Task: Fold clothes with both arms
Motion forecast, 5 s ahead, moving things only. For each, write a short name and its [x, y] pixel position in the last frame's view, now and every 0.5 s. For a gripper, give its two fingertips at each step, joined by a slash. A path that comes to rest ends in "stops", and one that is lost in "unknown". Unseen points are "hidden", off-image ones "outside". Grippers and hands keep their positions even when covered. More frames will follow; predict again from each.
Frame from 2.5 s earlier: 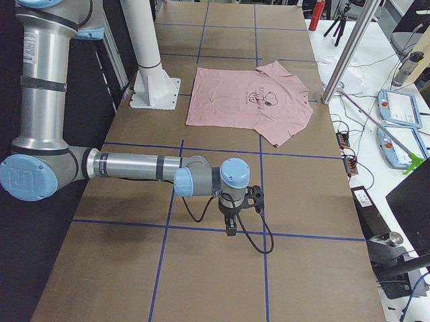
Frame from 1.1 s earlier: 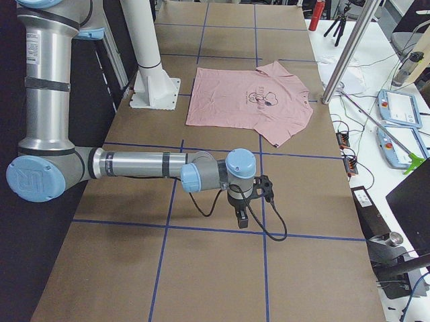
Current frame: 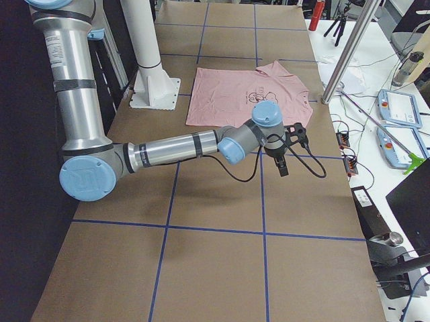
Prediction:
robot's left gripper: outside outside/[262, 1] outside/[262, 2] outside/[262, 2] outside/[262, 3] outside/[262, 3] outside/[262, 3] outside/[261, 3] outside/[261, 3] outside/[261, 3] [267, 12]/[261, 16]
robot's right gripper: [278, 152]/[285, 171] [287, 132]/[290, 146] [283, 135]/[284, 144] [280, 137]/[281, 146] [278, 141]/[279, 149] [277, 142]/[278, 149] [278, 144]/[278, 144] [280, 125]/[280, 125] [277, 113]/[277, 113] [278, 106]/[277, 112] [283, 101]/[285, 113]

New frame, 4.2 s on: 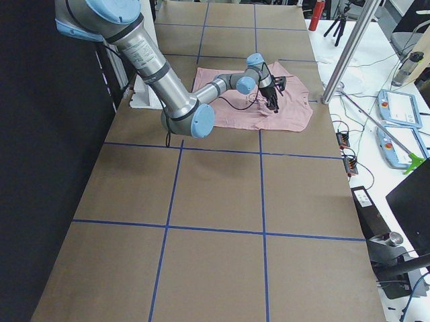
robot's left gripper: outside/[261, 3] [267, 2]/[261, 8] [267, 22]/[263, 26] [273, 46]/[272, 49] [278, 57]/[278, 61] [278, 60]/[278, 64] [277, 62]/[277, 65] [277, 64]/[277, 64] [278, 62]/[278, 62] [276, 71]/[276, 71] [279, 77]/[279, 77]
robot's right gripper: [277, 110]/[277, 113] [280, 102]/[279, 112] [286, 106]/[290, 119] [282, 117]/[288, 132] [283, 117]/[289, 132] stops

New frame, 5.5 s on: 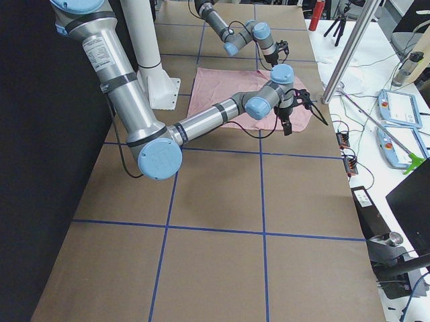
robot's left gripper: [278, 73]/[279, 78] [264, 61]/[264, 69] [239, 59]/[237, 64] [217, 61]/[216, 66] [205, 65]/[204, 70] [201, 68]/[200, 72] stops
robot's right gripper: [281, 119]/[286, 134] [262, 112]/[264, 127] [228, 107]/[226, 121] [202, 104]/[199, 118] [200, 104]/[196, 117] [200, 104]/[196, 117] [200, 104]/[196, 117] [200, 104]/[196, 118] [200, 104]/[196, 118] [199, 105]/[196, 118] [195, 114]/[191, 122]

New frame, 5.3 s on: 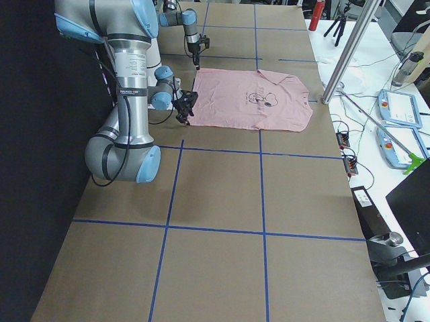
pink printed T-shirt: [249, 99] [249, 99] [249, 99] [244, 98] [238, 96] [235, 96] [237, 98] [240, 100] [243, 101] [246, 101] [248, 102]
robot's left gripper: [199, 71]/[199, 71] [199, 71]/[199, 71] [199, 71]/[199, 71] [199, 70]/[199, 70] [196, 60]/[196, 60] [191, 33]/[191, 33] [204, 36]/[204, 36] [225, 40]/[225, 40] [246, 48]/[246, 48] [258, 60]/[258, 61] [264, 64]/[264, 64]
robot's right gripper: [193, 117]/[189, 125] [190, 121]/[187, 127] [189, 122]/[187, 126] [188, 123]/[188, 123] [183, 107]/[183, 107] [174, 87]/[174, 87] [185, 86]/[185, 86] [210, 90]/[209, 90] [232, 97]/[232, 97] [251, 109]/[251, 109] [262, 117]/[262, 117]

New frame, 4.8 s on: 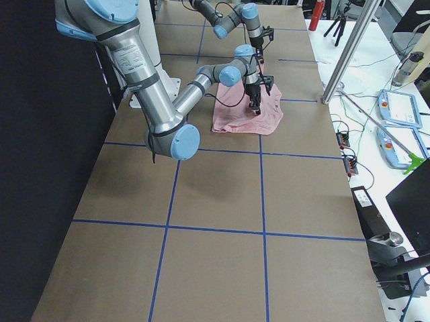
pink printed T-shirt: [247, 102] [248, 102] [250, 102] [250, 102] [250, 102] [250, 102] [250, 102] [250, 102] [250, 102] [253, 98] [256, 94]
robot's left gripper: [262, 63]/[262, 64] [267, 65]/[267, 65] [269, 68]/[269, 69] [270, 69]/[270, 69] [269, 66]/[269, 69] [254, 54]/[251, 61] [237, 63]/[235, 68] [230, 70]/[229, 73] [228, 73]/[227, 75] [231, 72]/[231, 72] [254, 62]/[254, 62]
robot's right gripper: [259, 114]/[258, 114] [264, 120]/[264, 121] [267, 123]/[267, 124] [270, 126]/[270, 126] [272, 122]/[272, 128] [268, 113]/[270, 125] [264, 113]/[266, 125] stops

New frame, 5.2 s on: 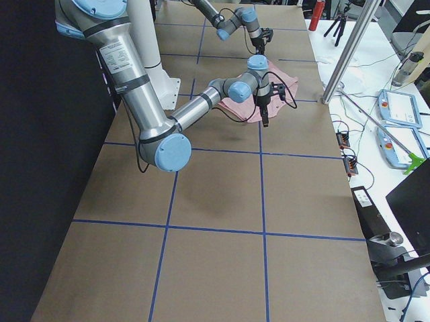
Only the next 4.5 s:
pink printed T-shirt: [257, 93] [262, 89] [268, 85] [270, 83] [270, 83] [270, 83] [270, 83] [270, 83] [269, 85] [266, 88]
robot's left gripper: [265, 60]/[265, 60] [286, 57]/[286, 57] [290, 50]/[288, 55] [291, 46]/[287, 55] stops
robot's right gripper: [263, 114]/[266, 127] [264, 114]/[266, 126] [265, 104]/[265, 116] [270, 98]/[269, 106] [266, 98]/[265, 104] [264, 101]/[263, 106] [261, 103]/[261, 107] [261, 105]/[261, 107] [261, 105]/[261, 105] [252, 107]/[252, 107]

